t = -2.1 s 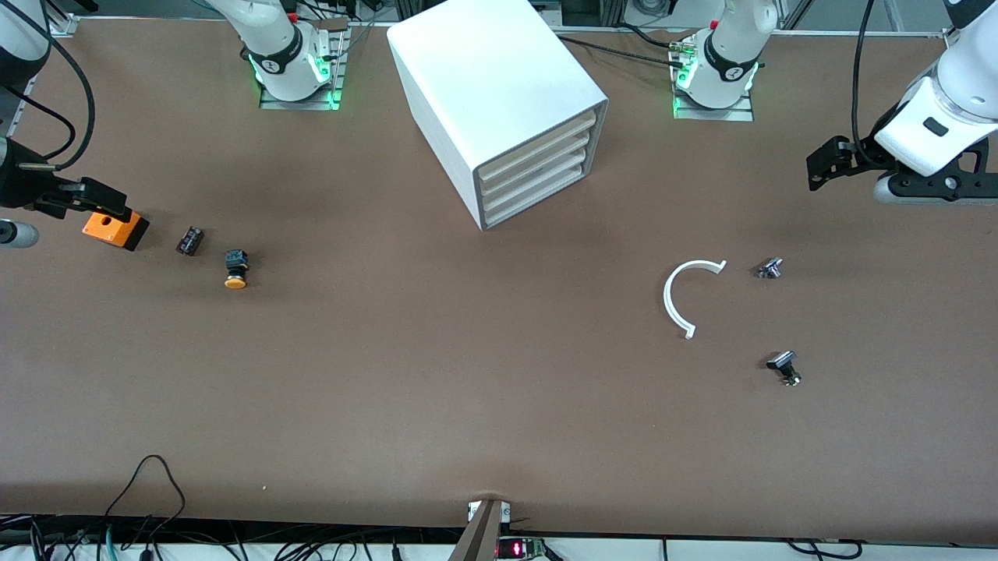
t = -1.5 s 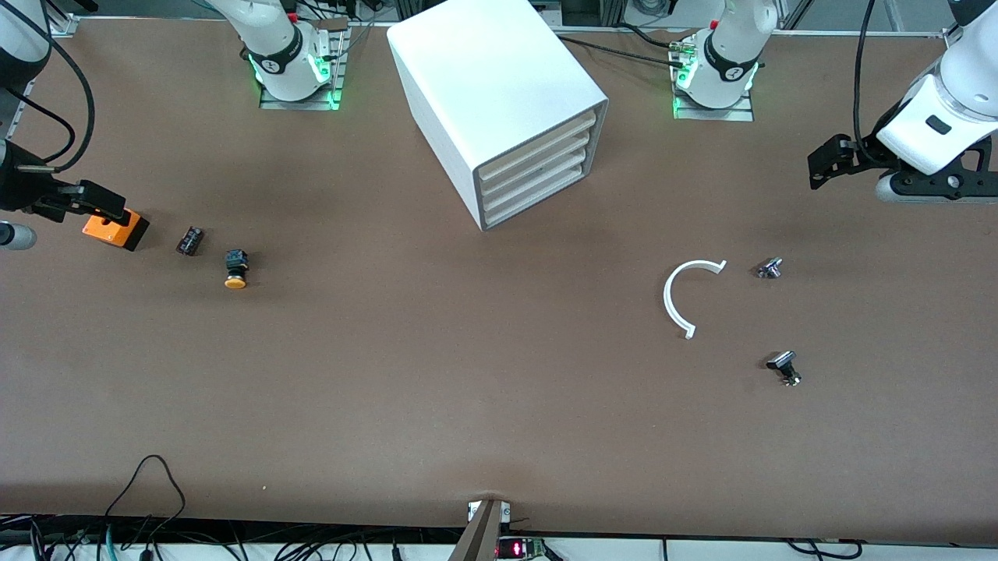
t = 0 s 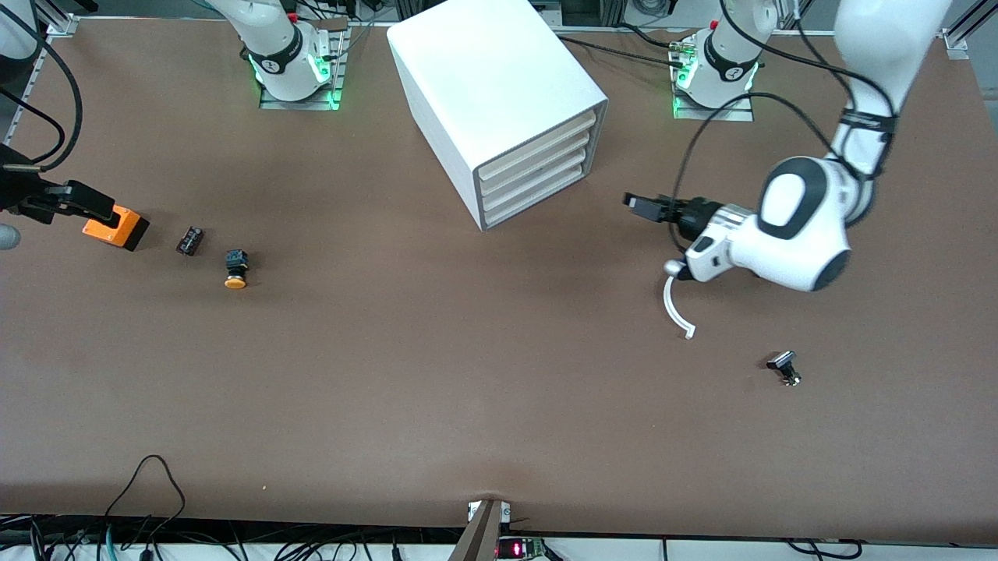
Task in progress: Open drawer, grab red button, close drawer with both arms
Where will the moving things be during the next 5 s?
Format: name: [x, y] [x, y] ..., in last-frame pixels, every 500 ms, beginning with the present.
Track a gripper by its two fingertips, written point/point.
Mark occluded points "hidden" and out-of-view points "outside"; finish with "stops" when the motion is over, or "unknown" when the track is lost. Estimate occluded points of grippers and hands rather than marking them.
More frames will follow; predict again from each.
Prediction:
white drawer: [508, 126] [508, 126] [513, 134] [536, 165] [563, 199] stops
red push button: hidden hidden hidden [536, 181] [560, 212] stops
robot's left gripper: [625, 198]/[656, 199] [556, 164]/[588, 168] [545, 146]/[568, 147] [593, 211]/[608, 212] [611, 239]/[634, 241] [743, 249]/[789, 259] [818, 185]/[880, 185] [823, 195]/[884, 191] stops
robot's right gripper: [54, 218]/[115, 223] [80, 228]/[140, 230] [159, 249]/[214, 244] [240, 267]/[292, 253] [287, 266]/[337, 246] [397, 252]/[439, 217] [505, 246]/[527, 203] [533, 232]/[538, 188] [546, 231]/[547, 190] stops

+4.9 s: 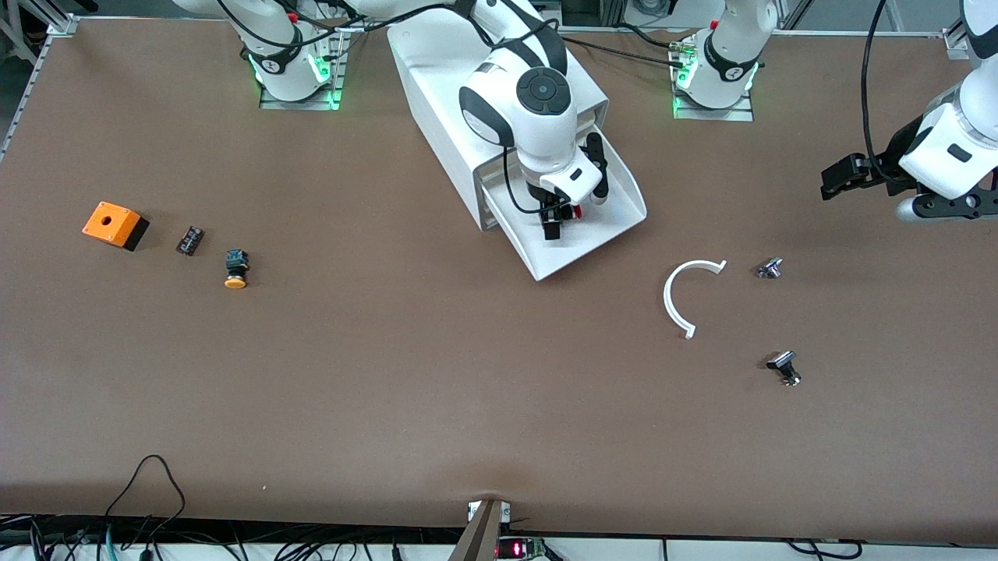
white drawer: [563, 199] [563, 199] [563, 199] [563, 199] [563, 199] [563, 199] [563, 199] [559, 194] [523, 145] [508, 126] [508, 126]
red push button: [560, 212] [563, 209] [566, 207] [566, 206] [512, 229] [392, 272] hidden [287, 279] stops
robot's left gripper: [824, 195]/[884, 191] [824, 195]/[884, 191] [824, 195]/[885, 191] [825, 195]/[885, 191] [822, 198]/[882, 195] [774, 217]/[825, 215] [654, 278]/[692, 265] [600, 265]/[635, 249] [547, 190]/[585, 178] [538, 175]/[577, 164] [663, 251]/[705, 244]
robot's right gripper: [550, 236]/[547, 196] [555, 236]/[552, 205] [557, 230]/[555, 212] [566, 219]/[566, 201] [509, 239]/[518, 220] [364, 287]/[384, 272] [306, 286]/[328, 281] [272, 278]/[292, 277] [275, 275]/[295, 275] [264, 277]/[297, 277] [223, 265]/[273, 265]

